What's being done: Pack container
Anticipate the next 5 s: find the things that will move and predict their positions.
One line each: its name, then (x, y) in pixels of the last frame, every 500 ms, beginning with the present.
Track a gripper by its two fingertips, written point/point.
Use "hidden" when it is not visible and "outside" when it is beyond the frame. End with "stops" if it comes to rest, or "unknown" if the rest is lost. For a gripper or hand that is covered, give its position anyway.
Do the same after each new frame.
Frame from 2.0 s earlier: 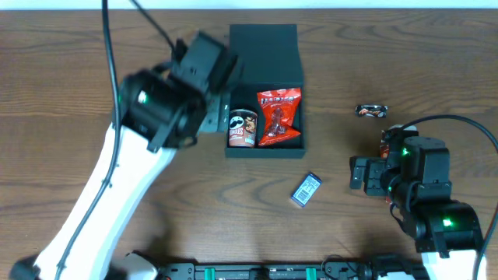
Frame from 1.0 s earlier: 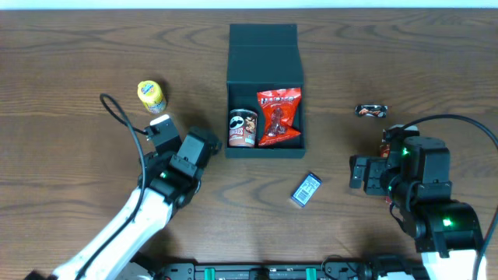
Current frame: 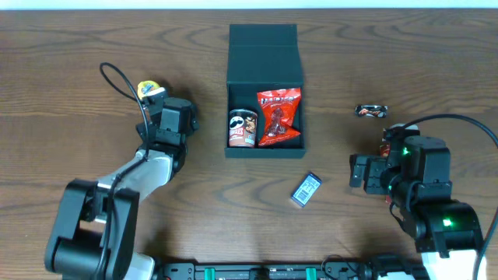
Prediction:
yellow candy bottle: (152, 96) (152, 96) (152, 96) (150, 96) hidden hidden hidden hidden hidden (237, 83) (244, 92)
robot's left gripper: (148, 122)/(180, 109) (143, 114)/(174, 101) (140, 101)/(171, 89) (142, 100)/(167, 91) (148, 99)/(163, 93) (148, 99)/(164, 93) (165, 94)/(183, 92) (180, 65)/(202, 71) (231, 80)/(242, 97) (235, 71)/(239, 88) (245, 82)/(248, 99)

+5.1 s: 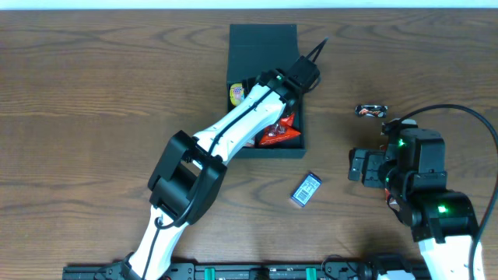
robot's left gripper: (245, 85)/(247, 102) (244, 91)/(245, 107) (240, 82)/(242, 108) (245, 77)/(246, 110) (254, 67)/(257, 102) (252, 96)/(284, 114) (235, 92)/(271, 96) (232, 96)/(266, 99) (228, 98)/(261, 102) (221, 97)/(253, 103) (213, 78)/(257, 86)

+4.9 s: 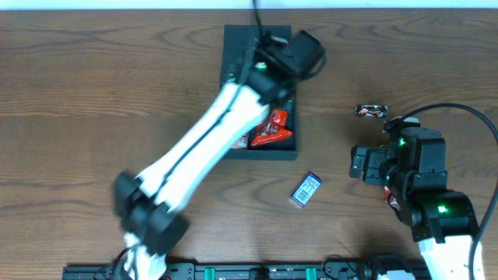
robot's left gripper: (231, 81)/(271, 90) (173, 88)/(221, 96) (132, 128)/(184, 131) (140, 136)/(189, 140) (154, 135)/(200, 141) (157, 136)/(203, 141) (161, 138)/(207, 144) stops
robot's right gripper: (355, 150)/(398, 154) (355, 151)/(398, 156) (356, 140)/(399, 146) (382, 157)/(423, 176) (387, 173)/(429, 192) (386, 181)/(429, 192) (393, 168)/(436, 176) (386, 170)/(426, 174) (381, 173)/(419, 176) (380, 172)/(418, 176) (385, 172)/(413, 175)

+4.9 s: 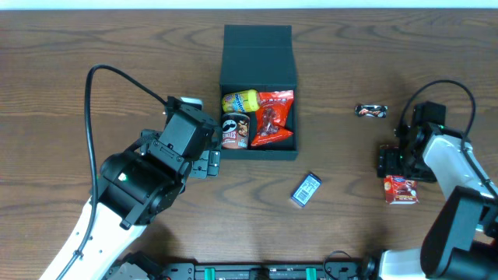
red Hello Panda box: (398, 174) (399, 173) (404, 169) (393, 145) (340, 132) (287, 124) (278, 121) stops
robot's left gripper: (164, 139)/(209, 145) (164, 139)/(209, 145) (164, 137)/(210, 144) (164, 137)/(210, 144) (149, 143)/(197, 148) (144, 148)/(192, 154) stops
robot's right gripper: (383, 172)/(415, 175) (390, 172)/(408, 174) (398, 168)/(405, 169) (395, 141)/(401, 143) (333, 130)/(339, 131) (280, 124)/(285, 125) (275, 122)/(279, 123) (275, 120)/(291, 124) (261, 117)/(297, 123) (252, 114)/(288, 116) (257, 121)/(294, 120)

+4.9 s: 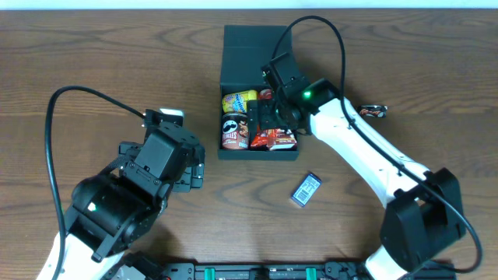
robot's left gripper: (144, 148)/(192, 153) (144, 148)/(192, 153) (134, 157)/(183, 162) (132, 158)/(182, 162) (133, 157)/(182, 162) (133, 157)/(183, 162) (139, 155)/(188, 160) (143, 154)/(191, 159) (147, 154)/(195, 160) (150, 154)/(198, 161) (153, 154)/(200, 161)
robot's right gripper: (251, 120)/(288, 119) (260, 115)/(299, 106) (253, 157)/(271, 144) (258, 150)/(269, 135) (255, 150)/(267, 143) (258, 136)/(264, 120) (266, 113)/(273, 108) (265, 114)/(272, 112) (265, 101)/(272, 96) (265, 87)/(270, 90) (262, 82)/(269, 91)

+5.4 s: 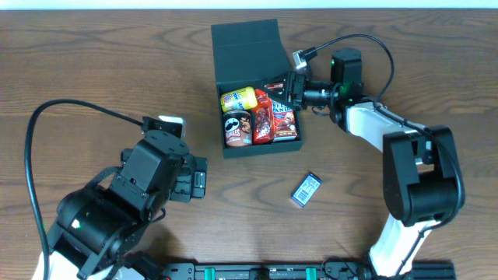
robot's left gripper: (153, 155)/(200, 161) (153, 155)/(200, 162) (152, 156)/(199, 162) (174, 163)/(218, 180) (269, 175)/(301, 200) (290, 175)/(318, 199) (291, 178)/(316, 203) (290, 178)/(315, 202) (297, 184)/(309, 196) (299, 185)/(307, 194) (292, 171)/(304, 179)
robot's right gripper: (261, 86)/(270, 95) (261, 84)/(271, 91) (291, 75)/(310, 78) (355, 123)/(399, 126) (389, 138)/(433, 154) (378, 139)/(420, 154) (385, 138)/(426, 154) stops

